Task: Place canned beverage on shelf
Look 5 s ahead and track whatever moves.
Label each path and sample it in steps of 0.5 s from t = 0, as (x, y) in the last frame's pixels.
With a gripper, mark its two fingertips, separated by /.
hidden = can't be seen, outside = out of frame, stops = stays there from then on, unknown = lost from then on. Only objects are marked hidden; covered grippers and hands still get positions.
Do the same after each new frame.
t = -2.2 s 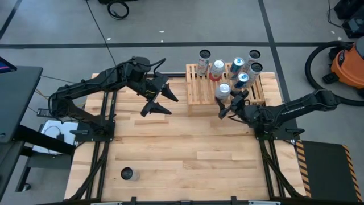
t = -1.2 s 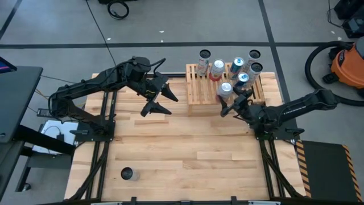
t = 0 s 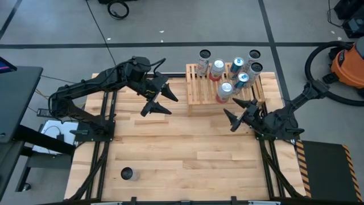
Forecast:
silver and red can: (224, 93) (224, 93) (224, 93) (224, 93) (224, 92) (223, 88) (222, 85) stops
robot's left gripper: (177, 101)/(172, 113) (177, 101)/(172, 113) (177, 101)/(172, 113) (177, 102)/(171, 114) (177, 102)/(171, 114) (177, 102)/(171, 114) (177, 102)/(171, 114) (176, 103)/(170, 114) (178, 101)/(172, 113) (181, 96)/(175, 108) (182, 96)/(177, 107)
robot's right gripper: (224, 108)/(233, 98) (223, 110)/(228, 104) (226, 105)/(226, 105) (228, 101)/(228, 101) (226, 98)/(226, 98) (224, 94)/(224, 94) (223, 92)/(223, 92) (223, 99)/(223, 99) (220, 111)/(222, 108) (221, 118)/(224, 111) (221, 118)/(224, 112)

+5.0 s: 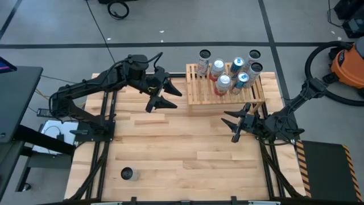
robot's left gripper: (182, 96)/(177, 107) (181, 105)/(176, 116) (169, 117)/(170, 130) (150, 131)/(154, 143) (140, 150)/(146, 161) (130, 161)/(138, 172) (126, 168)/(134, 179) stops

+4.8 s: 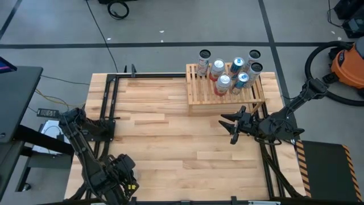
robot's left gripper: (124, 168)/(133, 178) (124, 168)/(133, 178) (125, 169)/(134, 179) (126, 169)/(134, 178) (127, 168)/(133, 178) (132, 163)/(137, 174) (148, 155)/(149, 168) (164, 143)/(161, 155) (174, 135)/(169, 147) (180, 134)/(173, 145) (181, 135)/(174, 144)
robot's right gripper: (219, 120)/(221, 115) (219, 120)/(221, 115) (218, 121)/(220, 115) (218, 121)/(220, 115) (218, 121)/(220, 115) (218, 131)/(218, 124) (218, 136)/(217, 130) (219, 139)/(217, 132) (220, 139)/(218, 132) (219, 136)/(218, 129) (219, 130)/(218, 123)

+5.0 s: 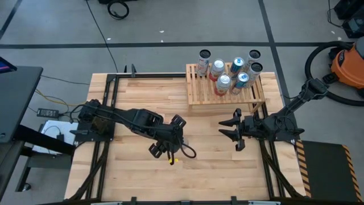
slim silver can with black lid: (179, 142) (179, 142) (184, 144) (188, 146) (191, 149) (189, 146) (191, 143) (191, 143) (191, 144) (190, 144) (190, 140)
robot's left gripper: (181, 135)/(174, 144) (181, 135)/(173, 144) (185, 139)/(176, 147) (191, 141)/(182, 147) (194, 141)/(185, 148) (192, 141)/(183, 149) (192, 139)/(182, 146) (193, 137)/(184, 144) (194, 136)/(184, 144) (194, 135)/(184, 143) (196, 129)/(187, 140)
robot's right gripper: (219, 130)/(218, 123) (219, 133)/(218, 122) (218, 136)/(216, 124) (208, 139)/(206, 127) (197, 142)/(194, 130) (193, 141)/(191, 128) (198, 148)/(194, 136) (194, 150)/(189, 138) (193, 149)/(190, 139) (193, 148)/(189, 138) (191, 145)/(189, 134)

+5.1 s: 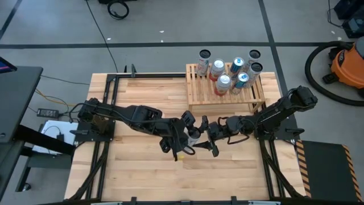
slim silver can with black lid: (190, 139) (189, 140) (189, 140) (188, 140) (186, 140) (184, 140) hidden hidden hidden hidden (177, 145)
robot's left gripper: (196, 129)/(187, 139) (196, 130)/(187, 142) (195, 130)/(188, 143) (195, 130)/(187, 143) (194, 129)/(187, 143) (194, 129)/(187, 143) (193, 131)/(187, 145) (193, 131)/(186, 145) (192, 132)/(186, 144) (192, 133)/(186, 145) (195, 135)/(190, 147)

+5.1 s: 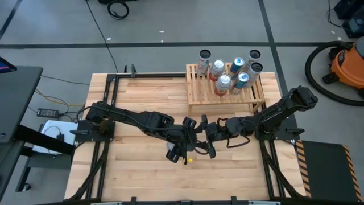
slim silver can with black lid: (177, 145) (163, 148) stops
robot's left gripper: (195, 136)/(190, 147) (187, 137)/(183, 148) (175, 134)/(173, 145) (169, 134)/(168, 145) (166, 127)/(166, 139) (158, 120)/(158, 132) (149, 118)/(149, 131) stops
robot's right gripper: (189, 145)/(187, 135) (190, 149)/(188, 138) (194, 156)/(190, 145) (194, 158)/(189, 141) (189, 147)/(185, 130) (174, 152)/(170, 135) (163, 154)/(160, 139) (160, 153)/(159, 138) (162, 152)/(161, 137) (166, 156)/(164, 142) (169, 155)/(169, 143)

